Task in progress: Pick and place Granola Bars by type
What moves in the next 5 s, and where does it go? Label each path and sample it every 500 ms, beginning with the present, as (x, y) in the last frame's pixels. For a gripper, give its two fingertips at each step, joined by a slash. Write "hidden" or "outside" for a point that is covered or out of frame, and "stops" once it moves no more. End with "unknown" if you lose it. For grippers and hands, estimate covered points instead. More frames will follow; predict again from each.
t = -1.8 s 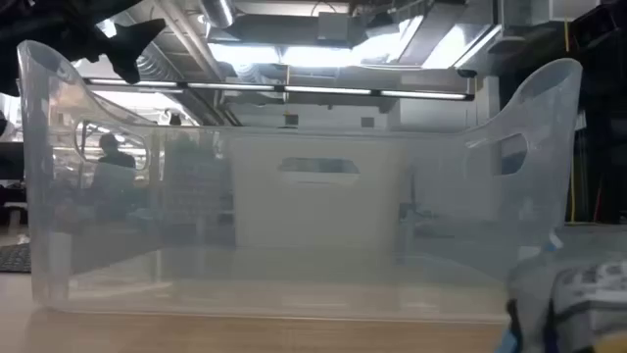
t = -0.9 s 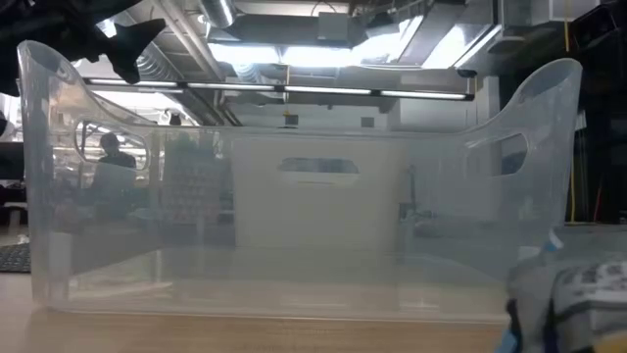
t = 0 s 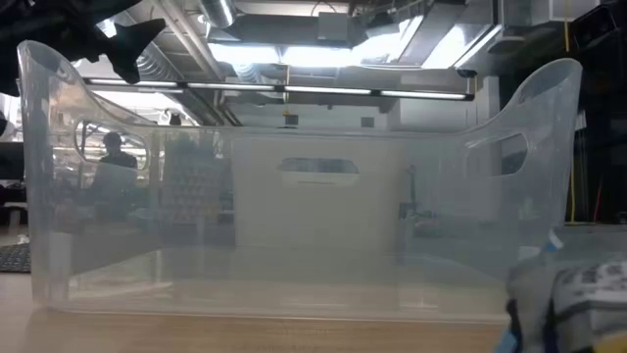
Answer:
robot's left gripper: (165, 21)/outside (165, 21)/outside (165, 21)/outside (165, 21)/outside (165, 21)/outside (165, 21)/outside (165, 21)/outside (165, 21)/outside (165, 20)/outside (167, 26)/(152, 6) (168, 30)/(153, 9)
robot's right gripper: (528, 69)/(511, 78) (528, 69)/(511, 78) (528, 69)/(511, 78) (528, 69)/(511, 78) (528, 69)/(511, 78) (528, 69)/(511, 78) (528, 69)/(511, 78) (528, 69)/(511, 78) (528, 69)/(511, 78) (528, 69)/(511, 78) (506, 81)/(495, 87)

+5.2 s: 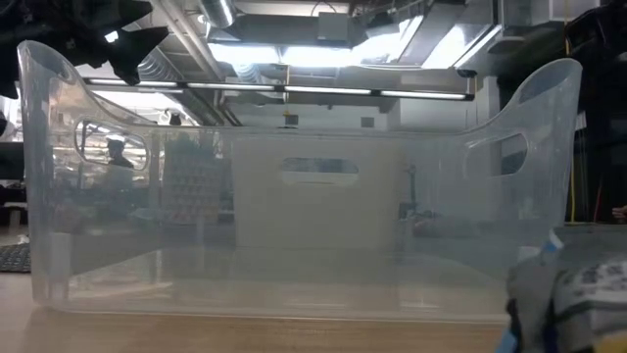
clear plastic bin: (299, 201) (299, 201) (299, 201) (299, 201) (299, 201) (299, 201) (307, 202) (329, 204) (346, 206) stops
dark-wrapped granola bar: (443, 228) (443, 228) (443, 228) (443, 228) (443, 228) (443, 228) (442, 228) (442, 228) (440, 212) (432, 139) (400, 95)
robot's right gripper: (505, 77)/(495, 84) (496, 46)/(491, 56) (495, 44)/(495, 50) (468, 97)/(467, 101) (462, 145)/(452, 151) (445, 210)/(436, 207) (443, 231)/(431, 227) (442, 237)/(433, 233) (449, 229)/(447, 228) (429, 127)/(429, 128) (419, 73)/(419, 75)

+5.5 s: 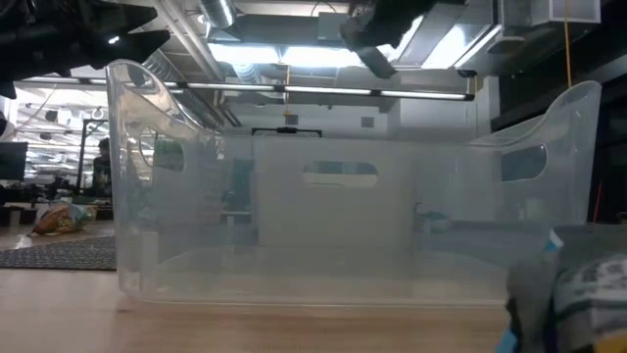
robot's left gripper: (170, 33)/(158, 15) (170, 33)/(158, 15) (170, 33)/(158, 15) (170, 33)/(158, 15) (170, 33)/(158, 15) (173, 45)/(161, 27) stops
robot's right gripper: (352, 50)/(352, 51) (334, 119)/(334, 120) (323, 167)/(324, 168) (324, 168)/(325, 170) (345, 168)/(349, 174) (410, 113)/(412, 118) (569, 102)/(577, 109) outside outside outside outside

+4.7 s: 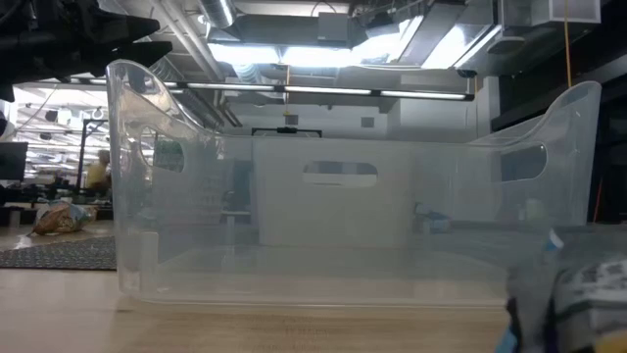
blue and red granola bar: hidden hidden hidden (571, 92) (486, 82) (418, 83) (376, 101) (352, 132) (334, 137) hidden hidden
robot's right gripper: outside outside outside (526, 82)/(528, 85) (450, 71)/(452, 73) (377, 52)/(379, 55) (358, 86)/(359, 88) (337, 118)/(338, 119) (308, 130)/(308, 131) (307, 169)/(308, 170) (309, 169)/(310, 171)

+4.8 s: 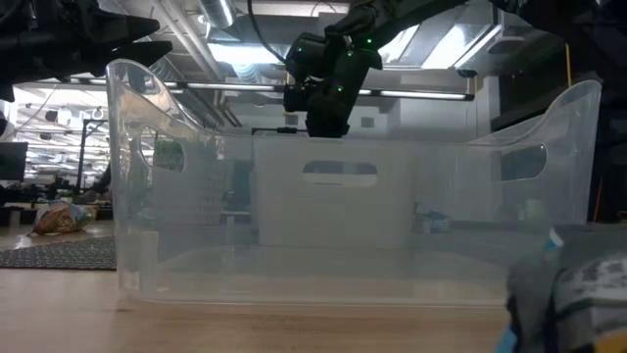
brown and blue granola bar: (431, 221) (431, 221) (431, 221) (431, 221) (431, 221) (431, 221) (431, 221) (431, 214) (429, 179) (406, 134) (383, 89)
robot's right gripper: (306, 171)/(307, 172) (345, 155)/(346, 156) (385, 123)/(385, 125) (418, 184)/(415, 185) (410, 197)/(405, 196) (419, 216)/(409, 209) (423, 232)/(417, 228) (415, 219)/(414, 219) (415, 184)/(415, 184) (407, 105)/(406, 107) (375, 47)/(375, 49)

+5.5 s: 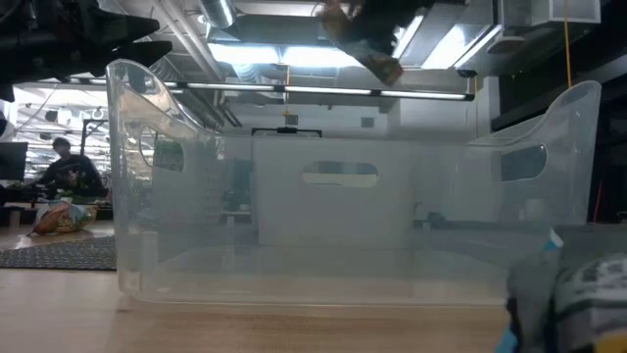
brown and blue granola bar: (360, 44) (343, 79) (335, 140) (331, 167) hidden hidden hidden hidden hidden hidden hidden
robot's right gripper: (340, 45)/(339, 47) (329, 89)/(328, 90) (322, 151)/(320, 151) (315, 175)/(311, 175) (333, 175)/(324, 177) (376, 119)/(375, 123) (470, 55)/(479, 65) outside outside outside outside

